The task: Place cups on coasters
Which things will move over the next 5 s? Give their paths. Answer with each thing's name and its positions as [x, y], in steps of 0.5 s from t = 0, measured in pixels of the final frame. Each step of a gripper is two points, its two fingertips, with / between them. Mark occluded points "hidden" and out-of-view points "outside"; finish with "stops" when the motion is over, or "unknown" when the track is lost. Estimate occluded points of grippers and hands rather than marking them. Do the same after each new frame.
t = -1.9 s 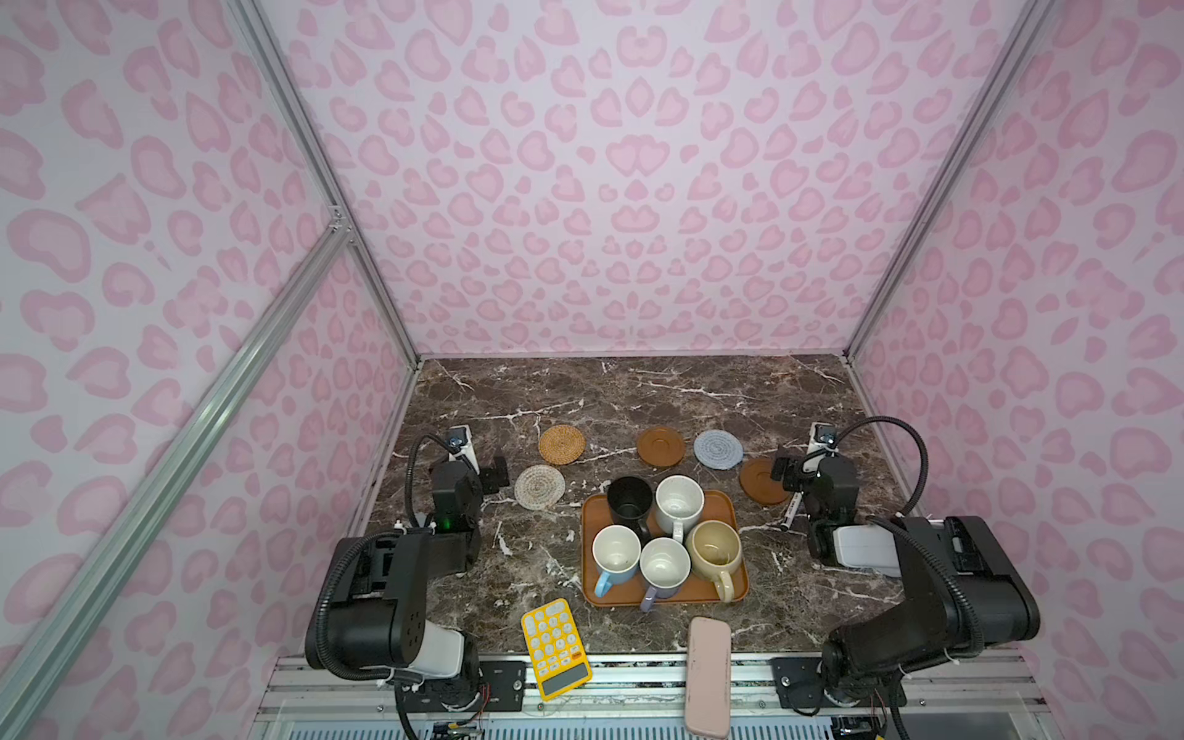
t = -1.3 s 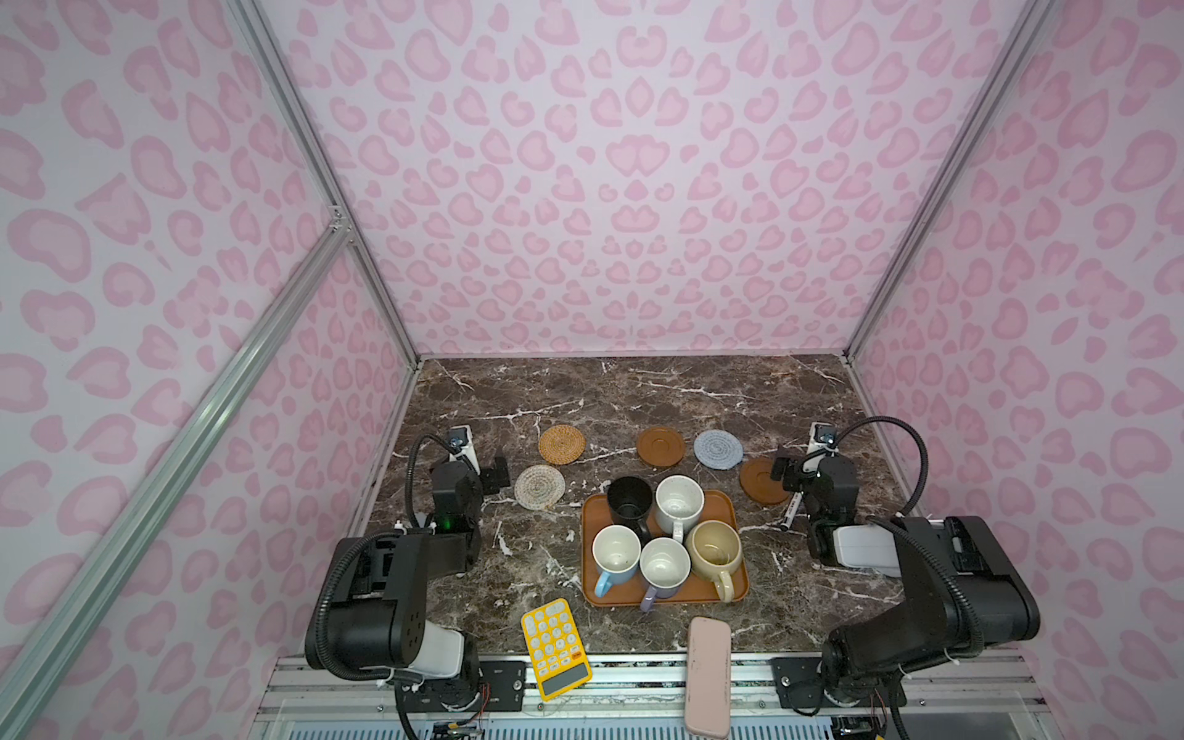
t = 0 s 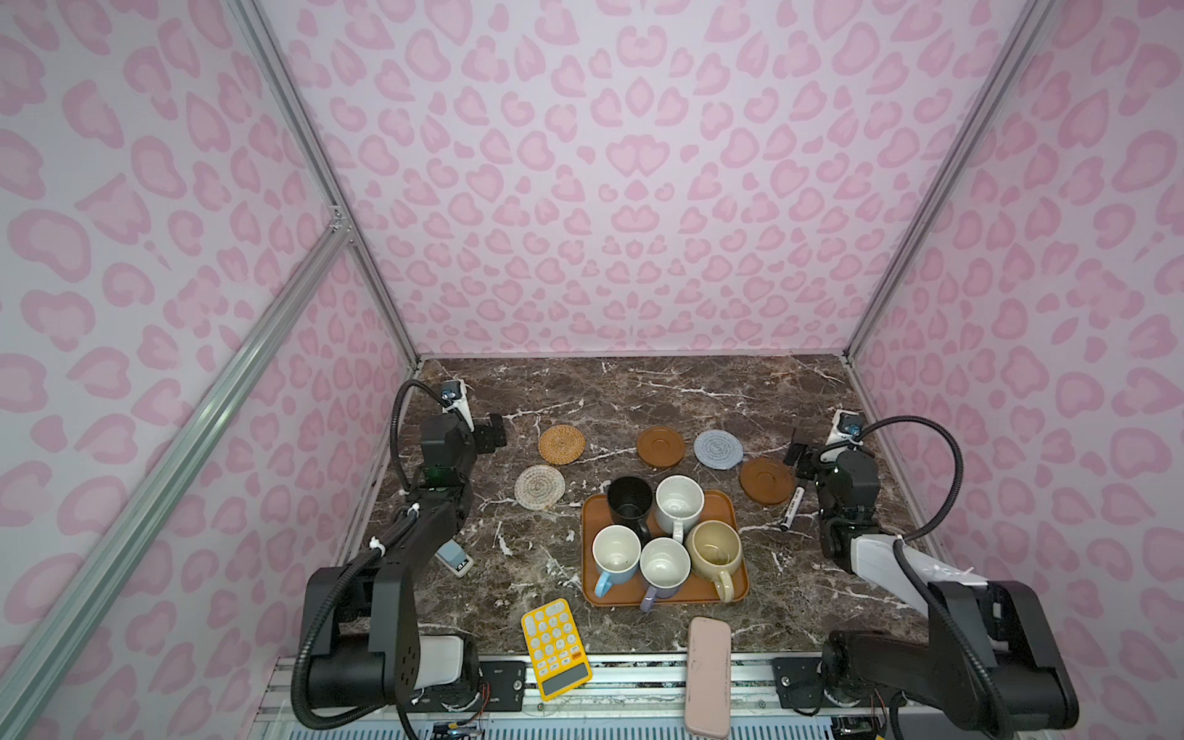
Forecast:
robot's left gripper: [453, 412]/[499, 408] [443, 399]/[491, 388] [464, 430]/[506, 411] [505, 479]/[539, 461] [523, 483]/[543, 474] [525, 482]/[539, 476] [525, 460]/[539, 454] [531, 421]/[556, 410] [557, 428]/[577, 420] [570, 438]/[588, 432] [583, 446]/[600, 442]
robot's right gripper: [796, 430]/[846, 440] [783, 395]/[824, 412] [662, 406]/[705, 394] [613, 437]/[652, 418] [606, 448]/[643, 433] [611, 453]/[647, 439] [615, 454]/[651, 443] [625, 444]/[661, 436] [634, 439]/[673, 435] stops

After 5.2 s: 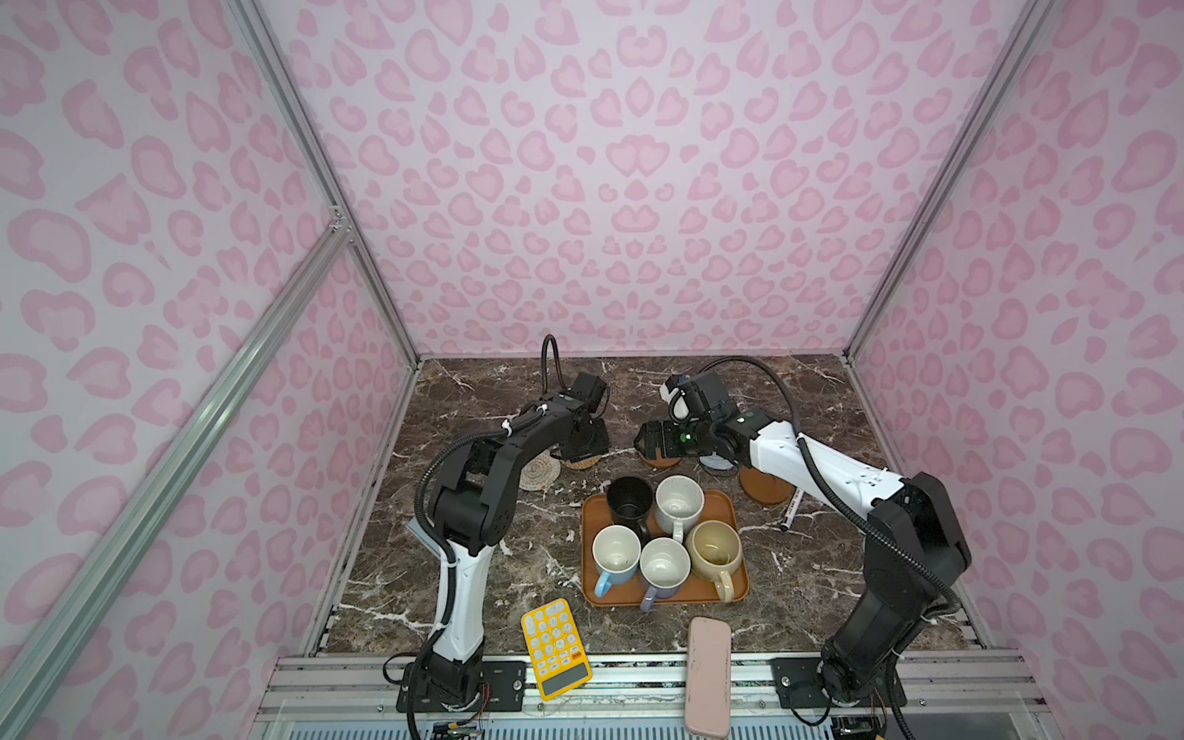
robot's left gripper: [586, 455]/[603, 449] [581, 439]/[596, 434] [586, 457]/[600, 453] [585, 451]/[599, 447] [576, 418]/[605, 406] [577, 422]/[614, 402] [588, 434]/[626, 417] stops
robot's right gripper: [635, 444]/[673, 442] [639, 443]/[677, 442] [641, 444]/[678, 443] [641, 444]/[678, 443] [662, 432]/[694, 435] [675, 433]/[697, 434] [663, 441]/[684, 440] [662, 448]/[680, 444] [661, 457]/[677, 453] [663, 460]/[680, 456] [665, 438]/[687, 436]

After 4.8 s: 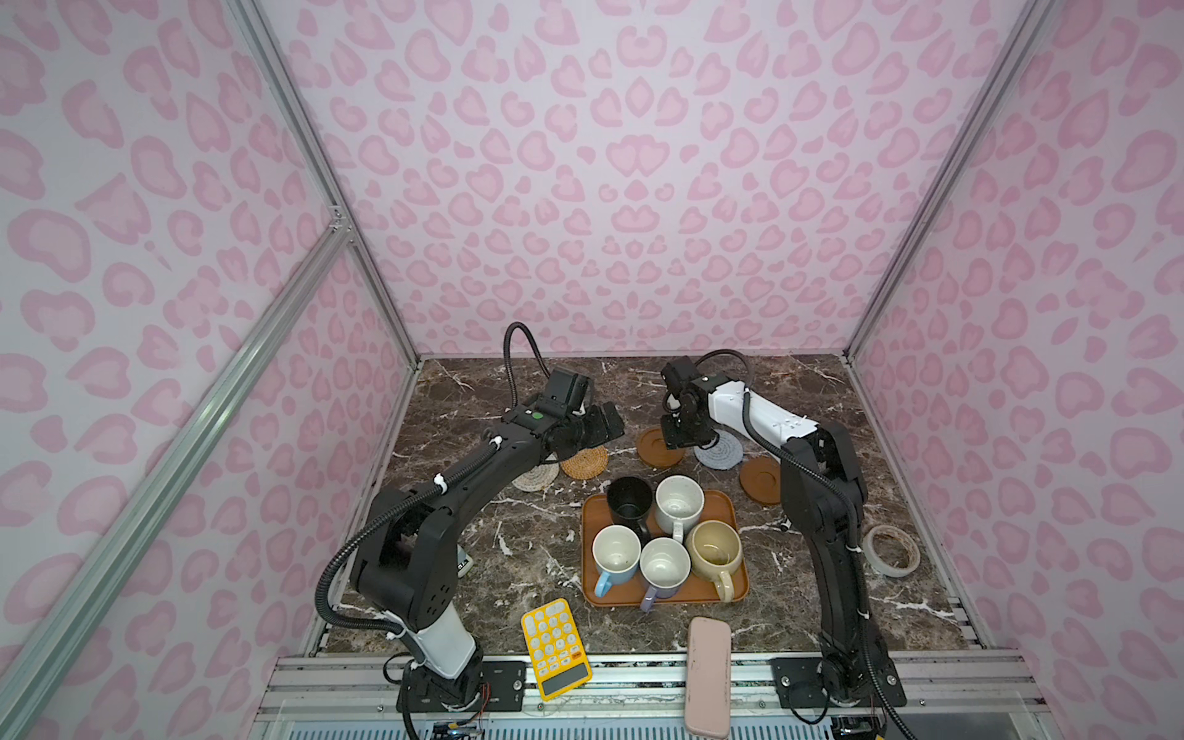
robot's left gripper: [585, 442]/[624, 425] [586, 444]/[625, 427] [586, 445]/[625, 427] [589, 428]/[627, 410] [597, 414]/[636, 396] [628, 416]/[668, 402] [641, 428]/[681, 415] [641, 429]/[681, 415] [640, 430]/[680, 416] [638, 429]/[679, 415] [643, 409]/[684, 395]
robot's right gripper: [666, 446]/[686, 443] [661, 441]/[679, 438] [657, 451]/[673, 447] [651, 432]/[681, 425] [694, 429]/[736, 428] [716, 441]/[745, 447] [710, 443]/[731, 448] [705, 448]/[725, 450] [697, 453]/[717, 455] [690, 437]/[712, 440] [716, 424]/[756, 429]

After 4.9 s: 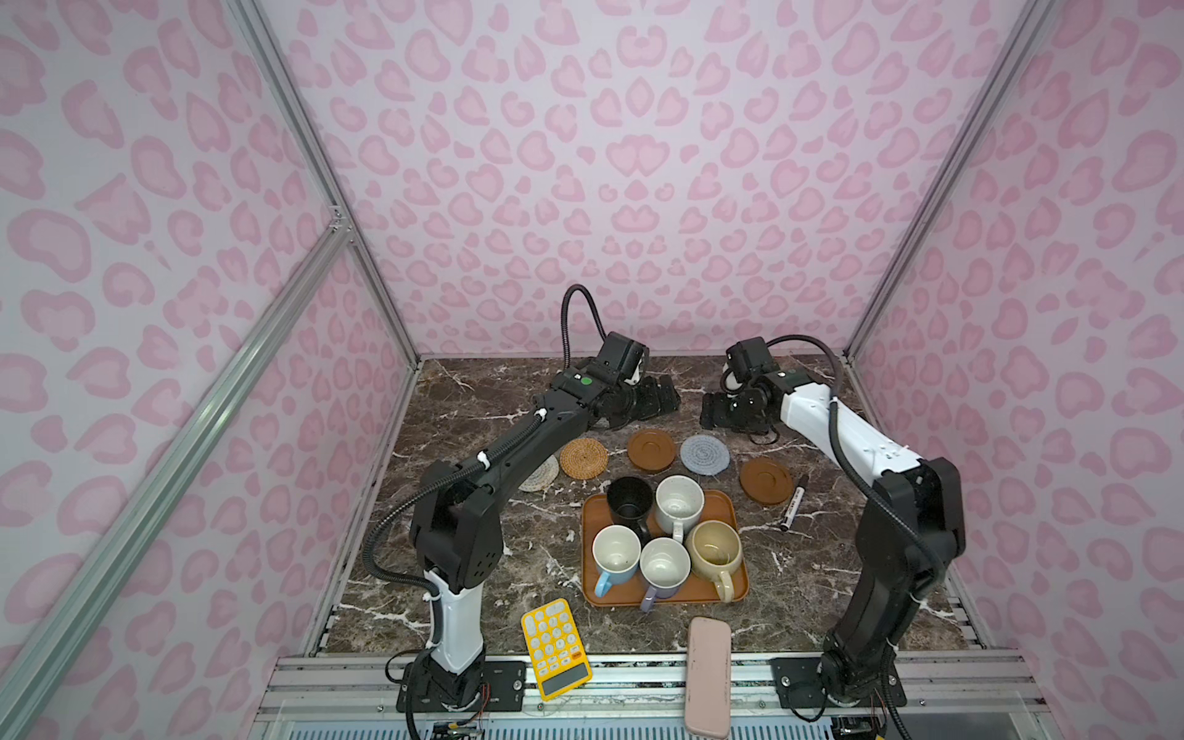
robot's left gripper: [641, 415]/[681, 401] [665, 408]/[708, 396] [674, 412]/[719, 404] [676, 411]/[720, 402] [677, 414]/[721, 405] [677, 423]/[720, 412] [676, 421]/[719, 410] [671, 418]/[715, 407] [663, 409]/[708, 396] [613, 411]/[660, 395] [561, 422]/[603, 401]
robot's right gripper: [701, 421]/[737, 425] [772, 456]/[820, 471] [776, 467]/[815, 482] [777, 472]/[807, 481] [773, 475]/[789, 477] [773, 476]/[784, 477] [767, 464]/[783, 465] [760, 455]/[775, 456] [754, 428]/[777, 431] [746, 402]/[791, 407] [739, 398]/[778, 408]

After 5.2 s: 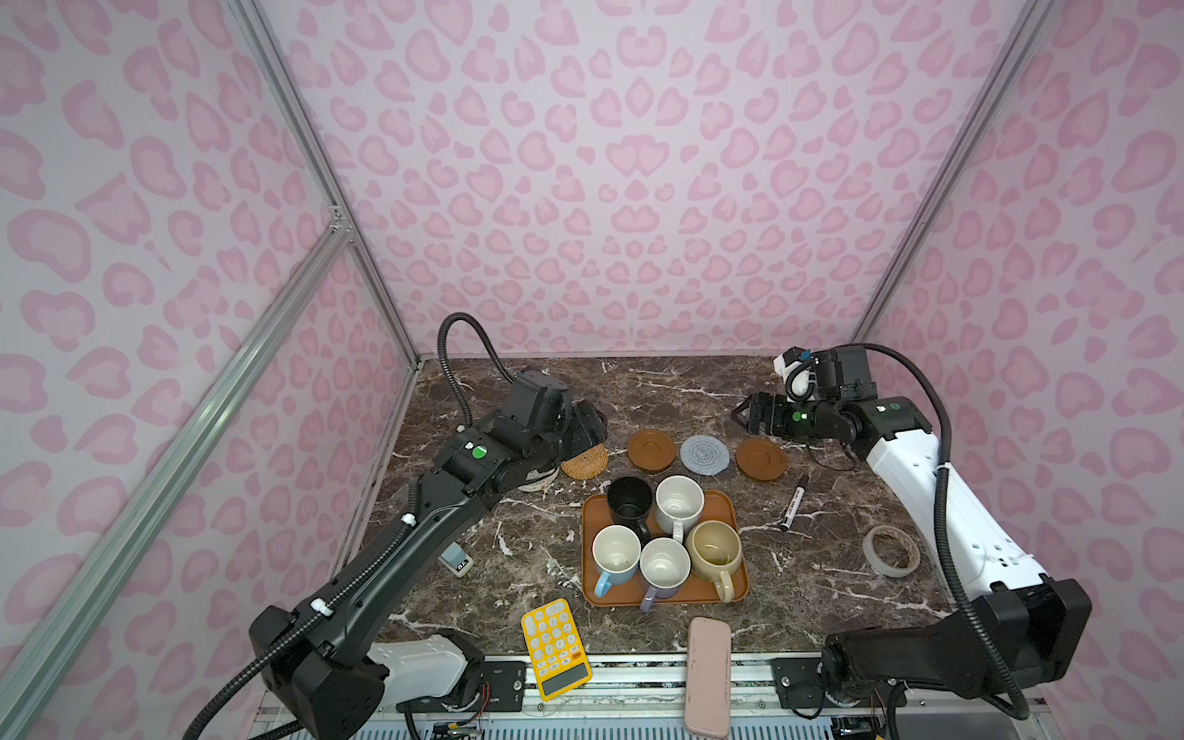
robot's left gripper: [570, 439]/[606, 419] [617, 493]/[654, 475] [636, 510]/[663, 493] [646, 525]/[663, 514] [643, 527]/[659, 517] [641, 526]/[657, 517] [638, 526]/[651, 520] [641, 526]/[653, 520] [640, 529]/[650, 524] [640, 526]/[646, 523] [637, 511]/[644, 508]
robot's right gripper: [731, 415]/[769, 423] [742, 440]/[778, 447] [695, 474]/[735, 478] [708, 485]/[750, 491] [712, 488]/[755, 495] [722, 487]/[766, 495] [729, 487]/[772, 497] [729, 490]/[773, 500] [729, 491]/[772, 502] [726, 489]/[768, 499] [716, 481]/[756, 487]

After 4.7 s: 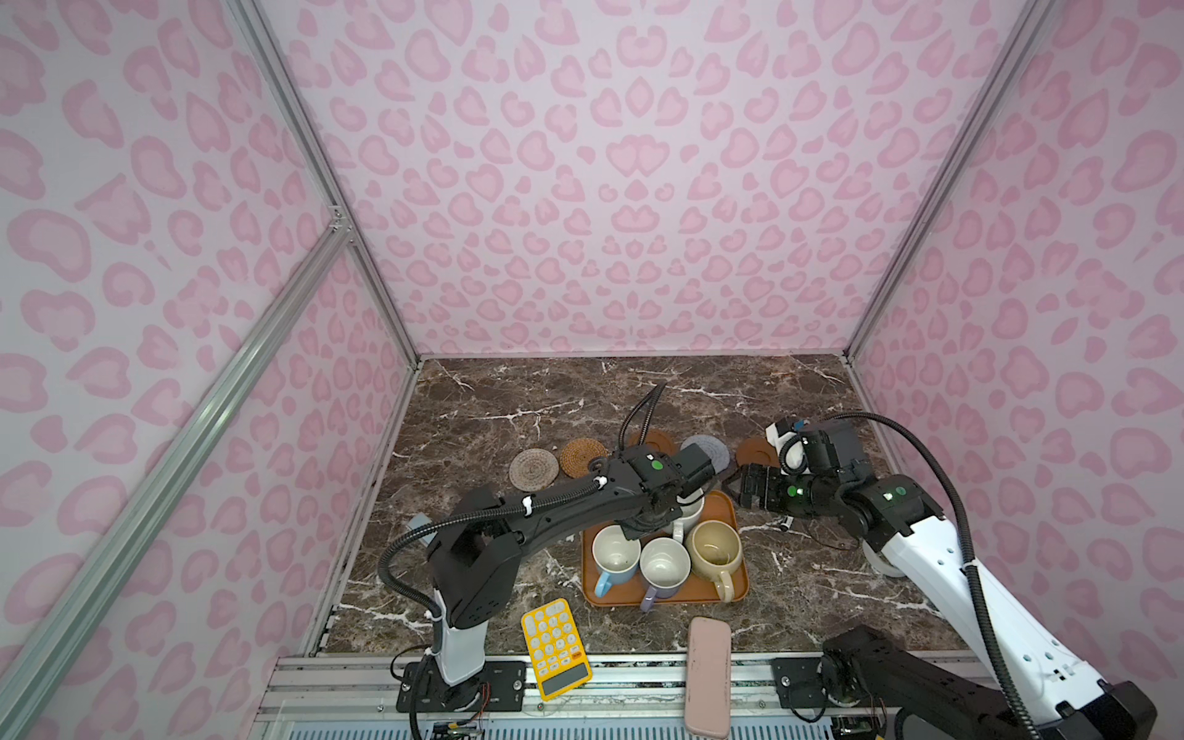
robot's left gripper: [641, 522]/[647, 518] [633, 497]/[640, 495] [590, 466]/[598, 465] [531, 458]/[539, 457] [523, 461]/[531, 461] [527, 460]/[534, 460] [527, 471]/[534, 471] [526, 473]/[532, 474] [522, 466]/[530, 466] [512, 471]/[538, 471] [493, 450]/[542, 444]
robot's right gripper: [722, 485]/[763, 494] [711, 481]/[751, 485] [679, 471]/[717, 469] [624, 473]/[663, 467] [605, 471]/[644, 468] [611, 472]/[649, 469] [616, 472]/[654, 470] [619, 475]/[657, 472] [625, 475]/[663, 473] [620, 473]/[658, 472] [643, 475]/[686, 471]

